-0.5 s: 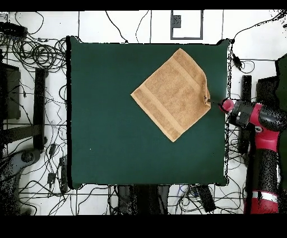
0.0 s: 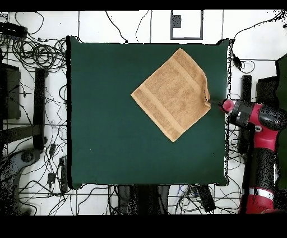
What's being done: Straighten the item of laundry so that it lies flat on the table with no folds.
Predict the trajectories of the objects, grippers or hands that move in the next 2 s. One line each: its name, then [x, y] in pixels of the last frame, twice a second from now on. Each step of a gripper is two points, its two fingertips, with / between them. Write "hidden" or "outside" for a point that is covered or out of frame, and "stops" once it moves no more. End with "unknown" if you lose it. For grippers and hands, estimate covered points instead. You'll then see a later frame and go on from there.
gripper: [211, 100]/[211, 100] [211, 99]/[213, 100] [213, 98]/[215, 99] [230, 103]/[232, 103] [258, 116]/[262, 115]

